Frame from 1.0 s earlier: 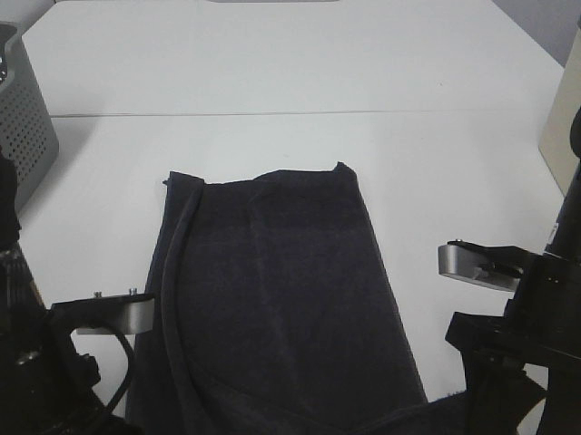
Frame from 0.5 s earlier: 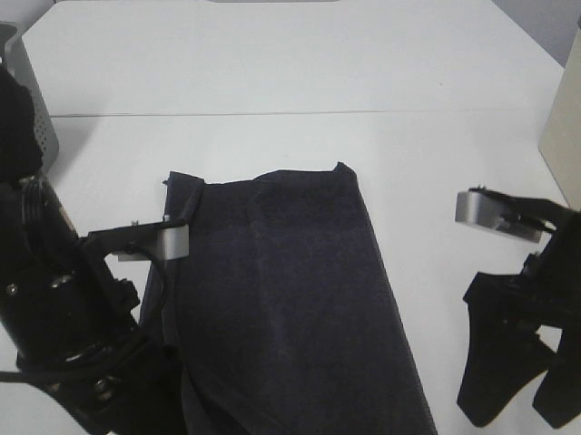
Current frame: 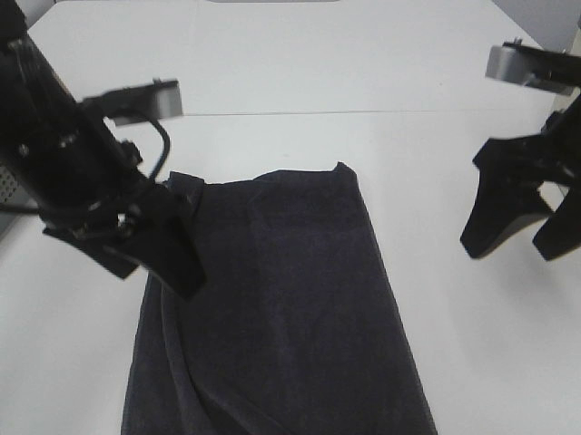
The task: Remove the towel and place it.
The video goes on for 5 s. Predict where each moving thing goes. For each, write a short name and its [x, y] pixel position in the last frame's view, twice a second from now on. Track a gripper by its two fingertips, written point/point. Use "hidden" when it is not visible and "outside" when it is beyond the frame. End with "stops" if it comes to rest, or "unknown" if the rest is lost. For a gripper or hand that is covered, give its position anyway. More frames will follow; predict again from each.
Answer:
dark navy towel: [275, 317] [275, 317] [275, 317] [275, 317] [275, 317] [275, 317] [278, 315] [281, 311] [285, 308] [285, 285] [283, 275]
left gripper: [193, 294]/[124, 275] [143, 168]/[84, 178] [135, 148]/[90, 174] [162, 157]/[124, 184] [182, 162]/[145, 188] [210, 164]/[171, 188] [213, 163]/[183, 181] [209, 161]/[192, 172] [205, 159]/[201, 162] [208, 99]/[203, 104] [218, 72]/[212, 77]
right gripper: [471, 254]/[545, 256] [463, 129]/[511, 159] [415, 111]/[451, 136] [394, 138]/[425, 164] [371, 155]/[400, 181] [336, 163]/[367, 185] [339, 162]/[363, 179] [352, 161]/[366, 171] [364, 159]/[369, 163] [366, 102]/[370, 105] [371, 76]/[376, 81]

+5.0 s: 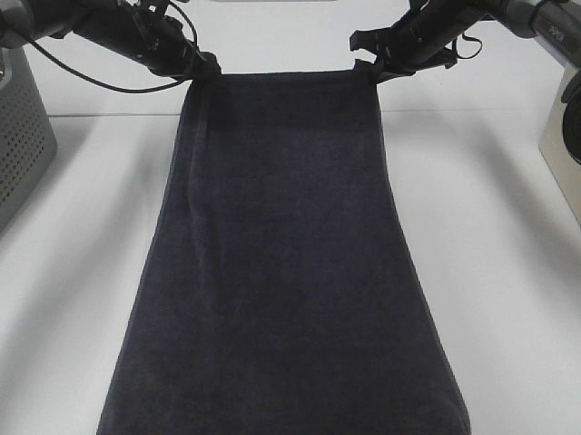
dark navy towel: [283, 275] [283, 280] [281, 286] stops
left gripper: [218, 72]/[212, 77] [217, 82]/[212, 87] [225, 98]/[220, 103] [230, 89]/[219, 98] [234, 80]/[218, 93] [224, 53]/[213, 52] outside outside outside outside outside
right gripper: [371, 76]/[376, 81] [367, 88]/[373, 93] [363, 109]/[368, 114] [354, 109]/[376, 113] [344, 110]/[384, 112] [360, 70]/[400, 74] outside [519, 34]/[525, 35] outside outside outside

